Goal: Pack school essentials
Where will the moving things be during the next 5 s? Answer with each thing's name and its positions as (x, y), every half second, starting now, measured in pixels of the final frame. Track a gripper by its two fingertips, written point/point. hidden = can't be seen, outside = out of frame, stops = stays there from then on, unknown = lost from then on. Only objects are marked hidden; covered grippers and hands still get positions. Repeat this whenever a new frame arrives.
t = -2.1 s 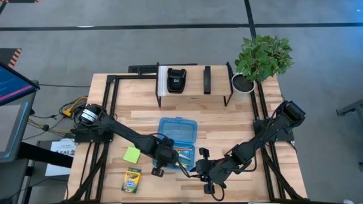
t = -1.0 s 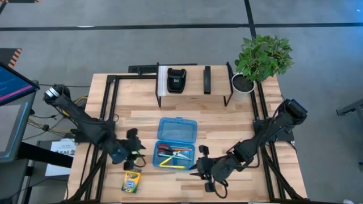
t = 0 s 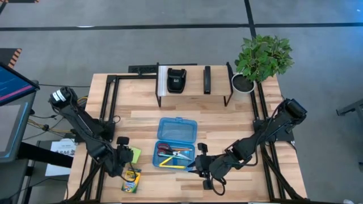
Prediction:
green sticky note pad: (132, 155) (132, 155) (133, 152) (134, 150) (134, 150) (134, 150) (134, 150) (134, 150) (135, 150) (141, 152) (152, 154)
robot's left gripper: (130, 154)/(128, 160) (130, 155)/(128, 160) (129, 156)/(129, 159) (131, 156)/(131, 156) (131, 158)/(131, 160) (136, 150)/(132, 160) (136, 147)/(132, 157) (135, 146)/(131, 156) (135, 149)/(133, 154) (135, 152)/(135, 153) (150, 158)/(150, 159)

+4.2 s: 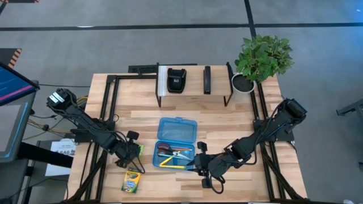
green sticky note pad: (135, 150) (146, 152) (156, 155) (166, 157) stops
robot's left gripper: (135, 151)/(135, 152) (138, 154)/(137, 154) (157, 157)/(156, 158) (165, 156)/(163, 160) (161, 153)/(157, 162) (141, 162)/(139, 171) (127, 165)/(125, 174) (120, 168)/(119, 176) (119, 168)/(118, 177) stops
robot's right gripper: (188, 171)/(187, 165) (188, 171)/(187, 165) (188, 171)/(187, 165) (188, 170)/(188, 165) (188, 170)/(188, 165) (184, 168)/(184, 163) (172, 175)/(171, 170) (165, 181)/(164, 175) stops

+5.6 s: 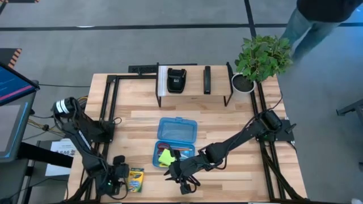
yellow crayon box: (135, 180) (145, 178) (146, 178) stops
blue plastic pencil case: (175, 143) (175, 143) (174, 141) (173, 139) stops
robot's left gripper: (127, 175)/(126, 183) (137, 173)/(136, 181) (140, 173)/(139, 181) stops

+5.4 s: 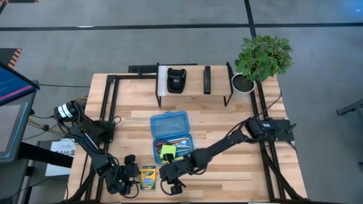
yellow crayon box: (148, 178) (149, 179) (151, 179) (152, 180) (154, 180) (154, 181) (154, 183) (153, 184) (156, 181) (158, 174) (162, 164)
robot's left gripper: (141, 173)/(140, 182) (142, 176)/(141, 185) (143, 177)/(142, 185) (147, 178)/(145, 187) (146, 173)/(146, 181) (148, 174)/(147, 182) (149, 175)/(148, 183) (150, 176)/(149, 185) (154, 172)/(154, 181) (158, 164)/(158, 173) (162, 152)/(163, 161)
robot's right gripper: (162, 181)/(161, 177) (162, 182)/(161, 177) (162, 181)/(162, 177) (162, 181)/(161, 177) (166, 179)/(165, 175) (163, 181)/(162, 176) (162, 182)/(162, 177) (160, 183)/(160, 179) (160, 179)/(160, 175) (166, 171)/(166, 167) (163, 161)/(163, 157)

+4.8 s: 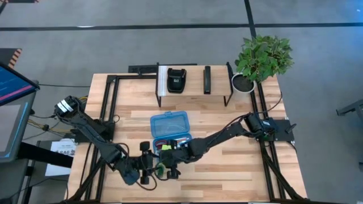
yellow crayon box: (160, 168) (166, 158) (175, 148) (184, 146) (185, 146) (185, 146) (185, 146) (185, 146) (185, 146) (185, 146) (184, 149)
robot's left gripper: (161, 156)/(162, 165) (167, 147)/(168, 156) (173, 140)/(174, 149) (166, 141)/(167, 149) (153, 141)/(154, 150) (145, 138)/(143, 147) (144, 135)/(144, 143) (145, 122)/(147, 128) (146, 121)/(149, 126) (148, 117)/(152, 122) (150, 117)/(154, 122)
robot's right gripper: (162, 164)/(162, 160) (167, 155)/(168, 151) (174, 147)/(174, 143) (174, 145)/(175, 140) (173, 153)/(173, 148) (178, 152)/(178, 147) (187, 146)/(187, 142) (194, 122)/(196, 119) (196, 122)/(198, 119) (191, 122)/(193, 119) (191, 123)/(193, 120)

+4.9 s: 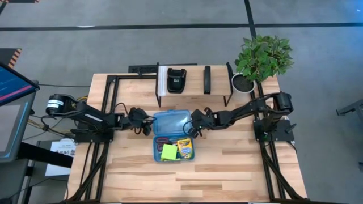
green sticky note pad: (169, 152) (170, 153) (170, 157) (172, 159) (174, 160) (174, 163) (174, 165) (172, 164) (172, 163) (174, 161) (175, 161)
yellow crayon box: (184, 148) (185, 150) (186, 153) (188, 155) (188, 154) (187, 154) (185, 154) (183, 152) (182, 151) (185, 149) (185, 149)
blue plastic pencil case: (173, 136) (174, 136) (175, 139) (176, 143) (176, 148) (175, 153) (174, 158) (174, 159) (174, 159) (176, 157) (176, 156)
robot's left gripper: (150, 117)/(154, 122) (151, 116)/(155, 121) (152, 117)/(155, 123) (154, 120)/(156, 127) (155, 127)/(156, 134) (156, 135)/(155, 143) (162, 153)/(160, 162) (170, 172)/(167, 181) (167, 171)/(165, 179) (164, 167)/(161, 176) (150, 144)/(149, 147)
robot's right gripper: (190, 123)/(193, 120) (192, 123)/(194, 120) (193, 125)/(195, 122) (195, 128)/(197, 125) (187, 138)/(189, 134) (187, 144)/(188, 140) (184, 145)/(185, 140) (180, 158)/(180, 154) (179, 164)/(179, 160) (180, 162)/(179, 158) (193, 144)/(193, 139)

